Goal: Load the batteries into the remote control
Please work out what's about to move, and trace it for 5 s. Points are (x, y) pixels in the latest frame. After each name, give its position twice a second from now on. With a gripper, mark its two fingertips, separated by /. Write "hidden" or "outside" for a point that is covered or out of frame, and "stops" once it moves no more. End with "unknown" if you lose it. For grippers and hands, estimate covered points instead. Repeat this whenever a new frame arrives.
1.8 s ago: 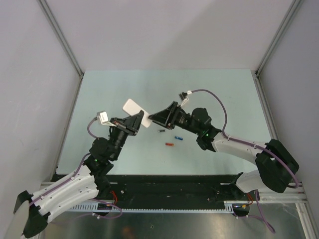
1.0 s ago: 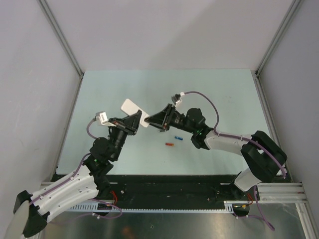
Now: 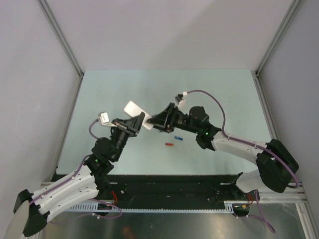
white remote control: (139, 116) (143, 118) (146, 121) (150, 124) (153, 127) (153, 127) (153, 127) (153, 127) (152, 126) (152, 126) (148, 124)
small white battery cover: (148, 124) (152, 127) (154, 130) (156, 134) (157, 137) (157, 137) (157, 137) (157, 136) (158, 136) (159, 149) (159, 154)
robot's left gripper: (142, 114)/(143, 114) (145, 117)/(146, 116) (155, 128)/(155, 127) (157, 127)/(157, 127) (157, 128)/(158, 127) (157, 128)/(158, 127) (157, 128)/(157, 127) (157, 127)/(157, 127) (155, 126)/(156, 125) (156, 127)/(157, 126) (148, 121)/(148, 121)
robot's right gripper: (147, 121)/(150, 124) (161, 130)/(169, 131) (160, 132)/(174, 127) (158, 144)/(173, 137) (156, 144)/(169, 138) (157, 142)/(167, 137) (158, 142)/(167, 138) (159, 142)/(166, 138) (164, 141)/(167, 139) (160, 138)/(170, 134) (168, 141)/(178, 138)

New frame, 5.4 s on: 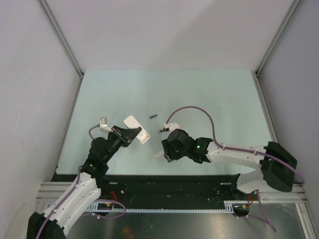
white remote control: (137, 129) (135, 134) (135, 135) (135, 135) (135, 136) (136, 136) (139, 136) (143, 139) stops
small white battery cover: (159, 154) hidden hidden hidden hidden (181, 147) stops
robot's left gripper: (139, 129)/(139, 128) (137, 135)/(138, 134) (137, 135)/(138, 134) (137, 135)/(138, 134) (137, 135)/(138, 135) (137, 136)/(138, 135) (141, 136)/(142, 136) (145, 139)/(146, 139) stops
robot's right gripper: (165, 156)/(173, 152) (160, 159)/(165, 155) (158, 158)/(161, 153) (162, 154)/(165, 151) (176, 150)/(179, 147) (191, 138)/(197, 137) (180, 130)/(192, 129) (168, 133)/(178, 131) (169, 139)/(178, 137) stops

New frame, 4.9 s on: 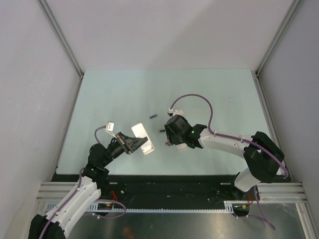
white remote control: (143, 139) (141, 135) (139, 133) (138, 134) stops
robot's left gripper: (145, 139)/(146, 139) (143, 132)/(143, 132) (141, 132)/(141, 132) (140, 134)/(140, 134) stops
robot's right gripper: (168, 140)/(177, 138) (171, 132)/(179, 131) (163, 130)/(172, 127) (155, 131)/(166, 128) (159, 132)/(168, 129) (164, 131)/(171, 128) (166, 132)/(176, 128) (164, 131)/(173, 127) (165, 130)/(172, 125) (164, 131)/(169, 126) (165, 132)/(169, 128)

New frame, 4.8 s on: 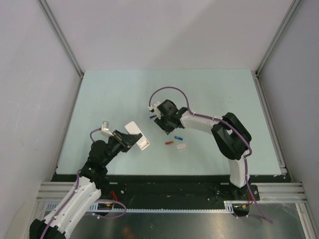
white remote control: (137, 135) (137, 136) (137, 136) (138, 136) (138, 136) (139, 135) (144, 131) (152, 127) (159, 124) (159, 128) (159, 130)
robot's left gripper: (139, 136)/(140, 135) (140, 136)/(140, 135) (140, 136)/(140, 136) (139, 137)/(140, 136) (139, 136)/(140, 136) (140, 136)/(141, 135) (149, 130)/(149, 129) (158, 123)/(159, 123) (161, 127)/(161, 126) (161, 131)/(162, 130) (161, 133)/(162, 133)
robot's right gripper: (165, 131)/(170, 126) (165, 132)/(169, 128) (169, 128)/(170, 127) (172, 125)/(176, 123) (173, 125)/(175, 124) (175, 125)/(175, 125) (165, 117)/(165, 117) (162, 132)/(162, 132) (151, 140)/(151, 140) (147, 144)/(147, 144) (148, 144)/(148, 144)

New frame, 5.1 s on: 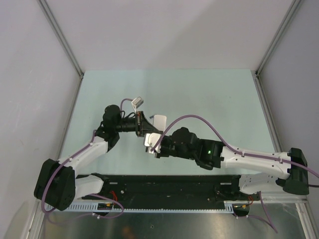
white remote control: (159, 130) (158, 130) (158, 130) (157, 129) (156, 128) (155, 127) (154, 126) (153, 125) (152, 125) stops
robot's left gripper: (161, 133)/(162, 133) (161, 133)/(161, 133) (161, 133)/(161, 133) (160, 132)/(160, 132) (158, 131)/(159, 131) (157, 130)/(157, 130) (156, 129)/(157, 128) (155, 127)/(156, 127) (154, 127)/(154, 127) stops
robot's right gripper: (148, 143)/(148, 143) (150, 143)/(150, 143) (150, 143)/(150, 143) (150, 143)/(150, 143) (149, 142)/(149, 142) (148, 141)/(148, 141) (148, 140)/(148, 140) (148, 139)/(148, 139) (148, 139)/(148, 139) (149, 138)/(149, 138) (149, 139)/(150, 136)

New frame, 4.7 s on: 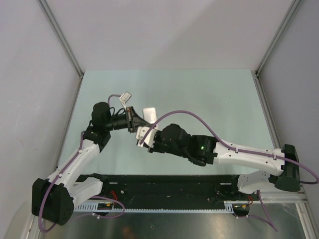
white remote control: (152, 123) (151, 122) (151, 122) (151, 121) (147, 119) (138, 117) stops
black battery: hidden hidden hidden hidden (152, 132) (148, 127) (148, 126) hidden hidden hidden hidden
robot's left gripper: (153, 126)/(154, 126) (153, 126)/(153, 125) (153, 125)/(153, 125) (153, 124)/(153, 124) (151, 122)/(152, 121) (142, 117)/(142, 117) stops
robot's right gripper: (149, 139)/(149, 137) (150, 139)/(151, 136) (152, 141)/(155, 133) (160, 141)/(165, 130) (169, 120)/(182, 113) (158, 129)/(166, 129) (147, 130)/(152, 132) (145, 129)/(148, 130) (143, 127)/(147, 128) stops

